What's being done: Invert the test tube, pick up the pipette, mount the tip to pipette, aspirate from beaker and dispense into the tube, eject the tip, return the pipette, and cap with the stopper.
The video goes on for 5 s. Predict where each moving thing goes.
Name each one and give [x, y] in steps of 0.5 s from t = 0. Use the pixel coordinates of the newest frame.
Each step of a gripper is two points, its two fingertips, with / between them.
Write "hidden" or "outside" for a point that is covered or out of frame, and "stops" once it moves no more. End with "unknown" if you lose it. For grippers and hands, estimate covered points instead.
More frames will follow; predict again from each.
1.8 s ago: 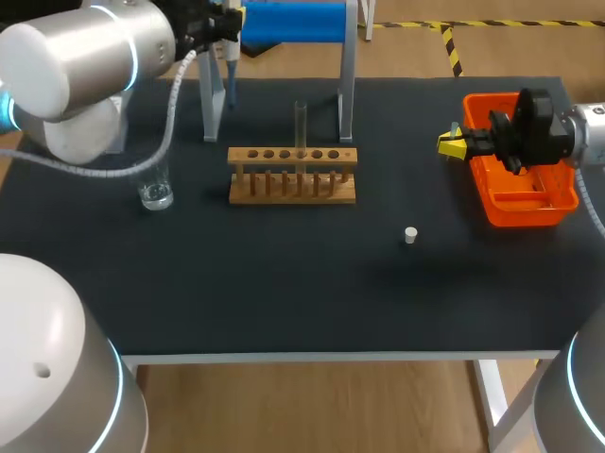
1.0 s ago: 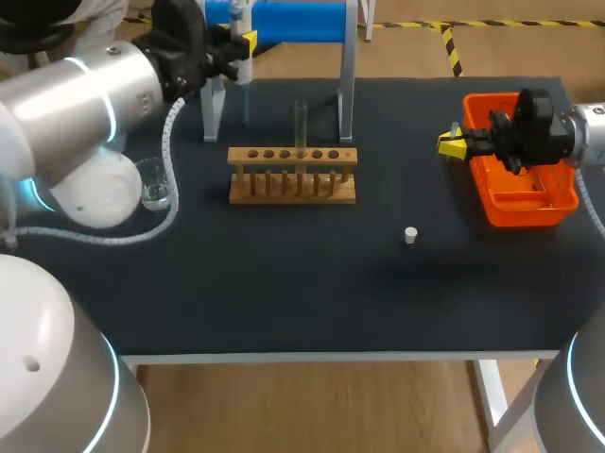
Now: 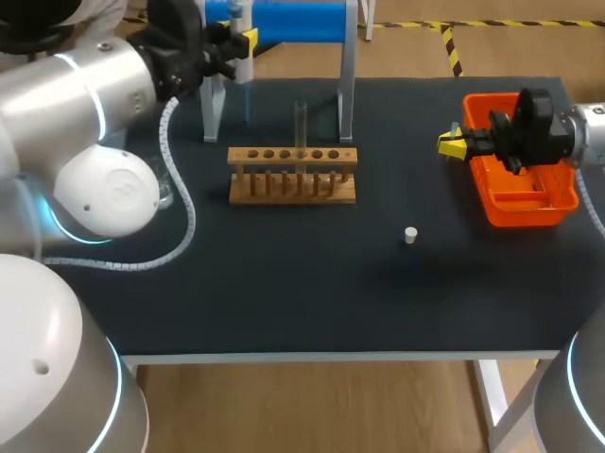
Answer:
white and blue pipette: [243, 47] [237, 50] [223, 52] [215, 51] [217, 48] [218, 44] [219, 59] [220, 56] [229, 55] [254, 59] [269, 63]
robot's left gripper: [243, 25]/[255, 31] [238, 23]/[249, 30] [221, 29]/[232, 37] [203, 18]/[214, 25] [205, 11]/[215, 18] [227, 24]/[232, 32] [232, 39]/[230, 48] [232, 38]/[229, 47] [242, 35]/[239, 44] [267, 37]/[266, 47] [282, 38]/[281, 49]

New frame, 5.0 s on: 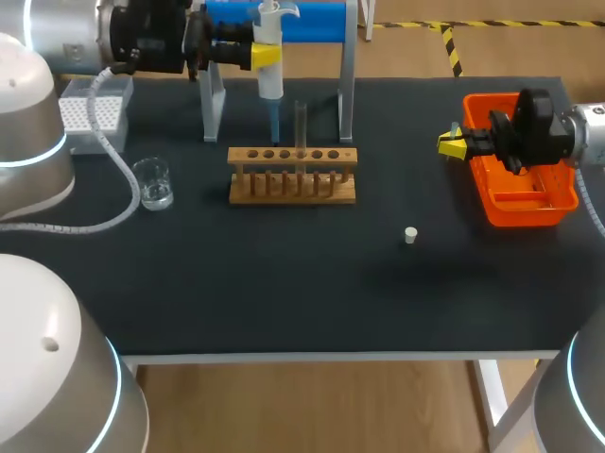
translucent blue pipette tip: [451, 140] [451, 140] [451, 140] [438, 142] [407, 150] [375, 157] [375, 158] [362, 157] [333, 157] [314, 160] [301, 164]
robot's right gripper: [436, 146]/[435, 144] [436, 146]/[435, 144] [436, 146]/[435, 144] [434, 148]/[433, 146] [394, 163]/[394, 161] [359, 164]/[359, 161] [359, 164]/[359, 162] [347, 166]/[347, 163] [315, 165]/[315, 162] [297, 167]/[296, 164] [284, 170]/[284, 167]

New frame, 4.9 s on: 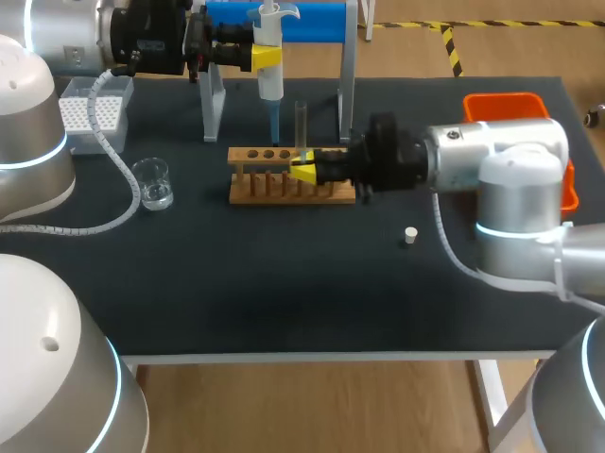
translucent blue pipette tip: [302, 164] [293, 163] [287, 162] [282, 162] [280, 161] [281, 163] [279, 161] [277, 158] [276, 155] stops
robot's right gripper: [286, 170]/[286, 168] [277, 169]/[276, 166] [270, 169]/[269, 166] [265, 168]/[265, 165] [264, 166]/[264, 163] [265, 168]/[264, 165] [262, 169]/[262, 167] [261, 165]/[260, 163] [261, 164]/[261, 161] stops

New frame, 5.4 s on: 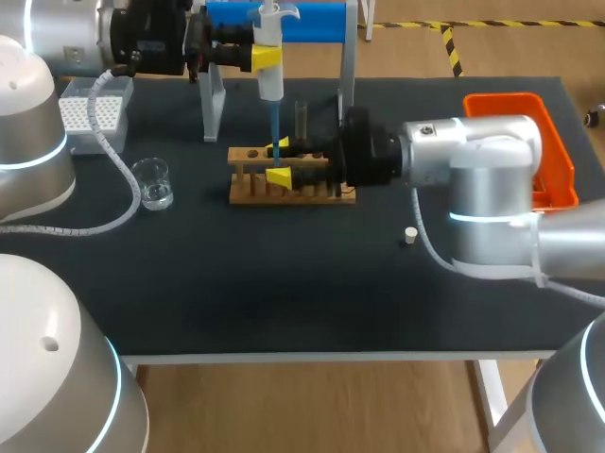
white and blue pipette: [270, 64] [270, 64] [270, 64] [270, 64] [270, 64] [247, 61] [224, 57] [169, 53] [142, 61] [127, 76] [120, 90]
translucent blue pipette tip: [276, 156] [276, 156] [276, 156] [276, 156] [276, 156] [255, 152] [234, 148] [186, 143] [163, 143] [151, 152] [147, 163]
robot's left gripper: [282, 40]/[282, 50] [282, 40]/[282, 50] [282, 40]/[281, 50] [282, 40]/[281, 50] [282, 40]/[281, 50] [282, 40]/[281, 50] [234, 32]/[235, 43] [163, 23]/[164, 34] [137, 37]/[138, 46] [132, 58]/[132, 67] [125, 72]/[126, 80]
robot's right gripper: [263, 173]/[262, 154] [280, 200]/[278, 163] [307, 205]/[305, 168] stops

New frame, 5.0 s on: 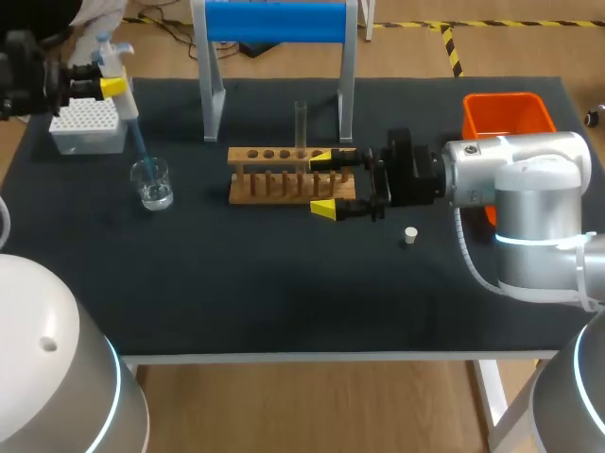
white and blue pipette: [120, 90] [120, 96] [122, 105] [123, 109] [123, 109] [123, 109] [124, 109] [127, 111] [130, 113] stops
translucent blue pipette tip: [147, 163] [147, 168] [148, 173] [149, 176] [149, 176] [150, 176] [151, 176] stops
robot's left gripper: [125, 72]/[126, 80] [125, 79]/[126, 87] [128, 89]/[129, 97] [128, 92]/[129, 100] [128, 92]/[128, 100] [128, 92]/[129, 100] [130, 93]/[131, 101] [137, 91]/[137, 100] [138, 96]/[139, 104] stops
robot's right gripper: [307, 205]/[305, 168] [307, 205]/[305, 168] [307, 205]/[305, 168] [307, 205]/[305, 168] [307, 205]/[305, 168] [307, 205]/[305, 168] [307, 205]/[305, 168] [307, 205]/[305, 168] [307, 205]/[305, 168] [307, 205]/[305, 168] [303, 194]/[303, 154]

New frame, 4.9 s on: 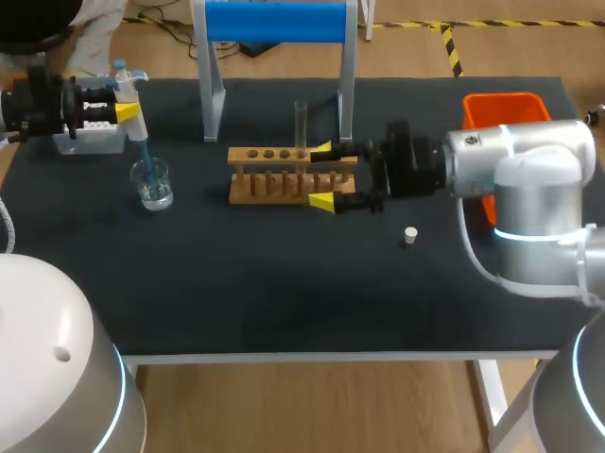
robot's right gripper: [306, 199]/[305, 160] [278, 161]/[285, 120] [233, 150]/[248, 111] [219, 151]/[235, 112] [202, 109]/[218, 70] [161, 52]/[171, 13] [134, 51]/[145, 13] [139, 37]/[141, 27] [123, 33]/[123, 33] [108, 45]/[108, 44] [109, 52]/[109, 52]

